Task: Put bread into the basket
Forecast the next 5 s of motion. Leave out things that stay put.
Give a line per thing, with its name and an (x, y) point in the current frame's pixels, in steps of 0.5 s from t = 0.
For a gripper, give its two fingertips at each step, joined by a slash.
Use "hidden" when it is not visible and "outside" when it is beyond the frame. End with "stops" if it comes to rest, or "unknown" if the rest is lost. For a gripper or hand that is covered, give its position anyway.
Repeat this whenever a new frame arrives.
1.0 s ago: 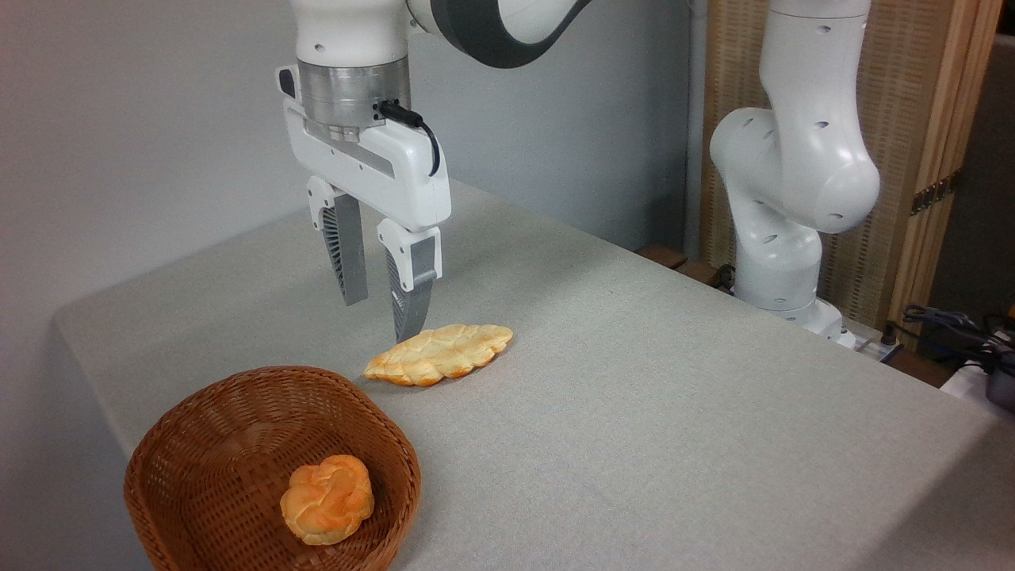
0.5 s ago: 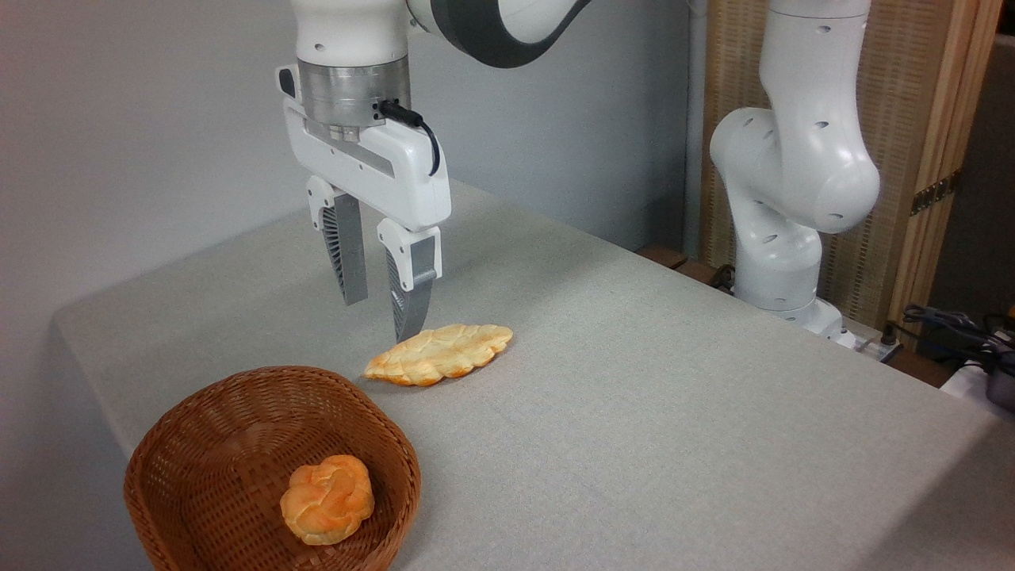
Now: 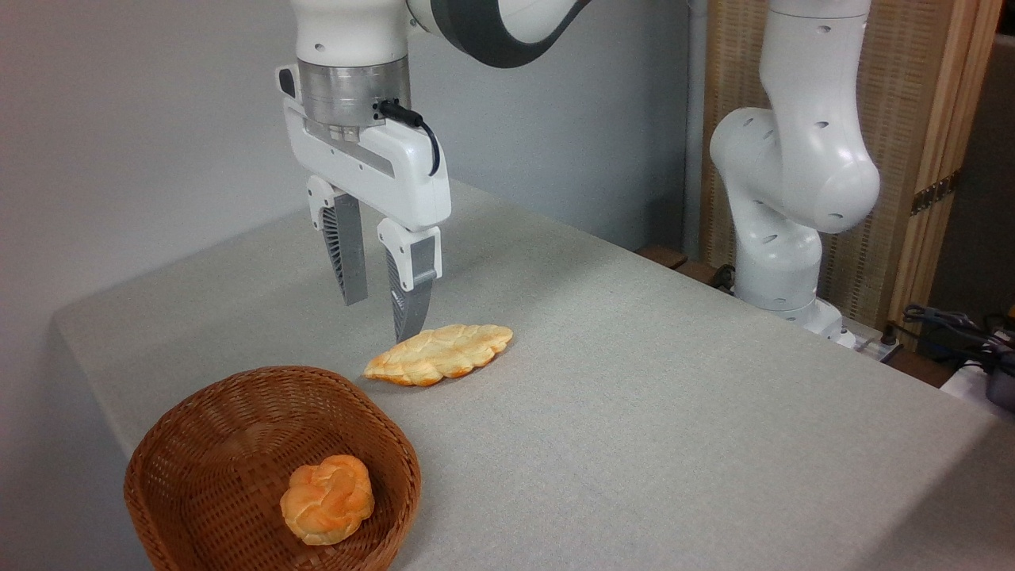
long leaf-shaped bread: (439, 354) (439, 354) (439, 354) (439, 354) (439, 353) (437, 352) (431, 350) (419, 347) (417, 344) (408, 326) (344, 317)
robot gripper: (357, 301)/(406, 341) (357, 301)/(406, 341) (389, 315)/(428, 352) (420, 328)/(451, 362) (437, 340)/(462, 370) (439, 349)/(458, 371) (435, 350)/(447, 365) (422, 343)/(435, 357) (420, 339)/(433, 353) (411, 321)/(425, 335) (349, 312)/(367, 327)

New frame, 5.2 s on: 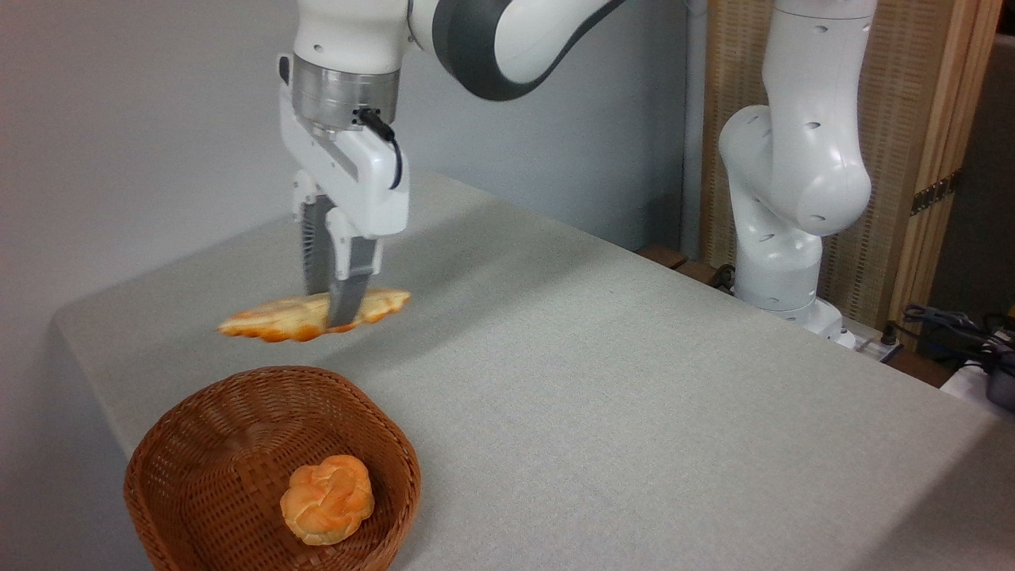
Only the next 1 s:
long leaf-shaped bread: (312, 314) (265, 382) (271, 458)
robot gripper: (319, 309)/(339, 325) (273, 330)/(300, 358) (279, 332)/(316, 374)

